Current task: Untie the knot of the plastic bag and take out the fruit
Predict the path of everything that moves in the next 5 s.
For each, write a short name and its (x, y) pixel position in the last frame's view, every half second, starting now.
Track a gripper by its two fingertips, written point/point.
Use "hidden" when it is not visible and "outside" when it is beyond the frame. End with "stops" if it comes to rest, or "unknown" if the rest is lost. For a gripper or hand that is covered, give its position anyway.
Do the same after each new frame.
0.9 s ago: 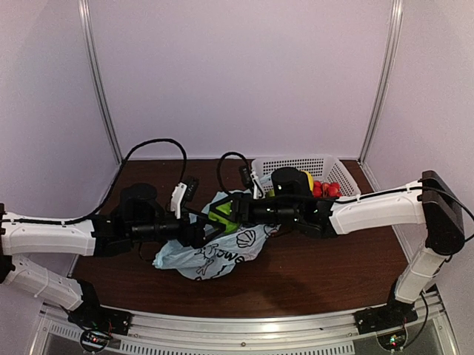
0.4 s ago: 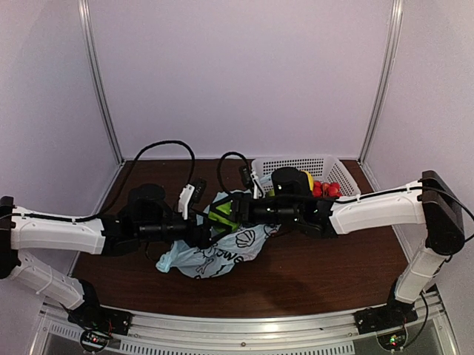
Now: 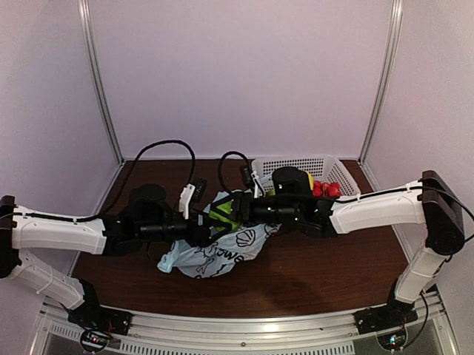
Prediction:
green round fruit: (225, 216) (218, 214) (219, 212) (223, 217) (236, 205) (270, 176) (319, 168) (322, 175) stops
light blue plastic bag: (219, 239) (235, 246) (235, 246) (235, 246) (235, 246) (235, 246) (235, 246) (237, 247) (240, 243) (216, 203) (200, 186)
robot's left gripper: (219, 221)/(230, 227) (211, 219)/(223, 226) (213, 218)/(223, 226) (218, 222)/(227, 231) (219, 221)/(229, 231) (190, 199)/(211, 203) (169, 237)/(190, 234) (184, 249)/(204, 245) (202, 244)/(202, 244) (189, 198)/(189, 198) (178, 190)/(182, 190)
robot's right gripper: (211, 208)/(223, 214) (224, 196)/(244, 201) (229, 206)/(247, 199) (216, 217)/(235, 212) (216, 215)/(231, 213) (259, 168)/(277, 169) (309, 162)/(328, 164) (312, 172)/(336, 173) (318, 158)/(343, 158) (325, 161)/(349, 162) (327, 174)/(351, 177)

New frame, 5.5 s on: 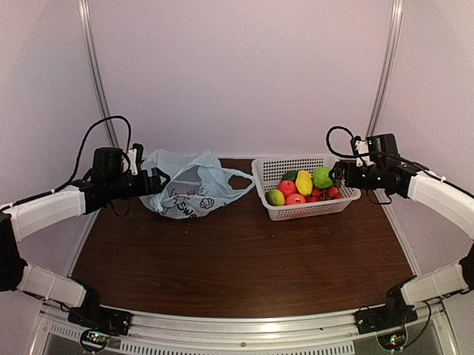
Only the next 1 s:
light blue plastic bag: (193, 186) (186, 183) (183, 182)
robot's left gripper: (149, 183)/(170, 179) (92, 170)/(115, 164) (78, 174)/(104, 170)
robot's right gripper: (330, 174)/(355, 177) (359, 167)/(385, 173) (365, 168)/(390, 174)

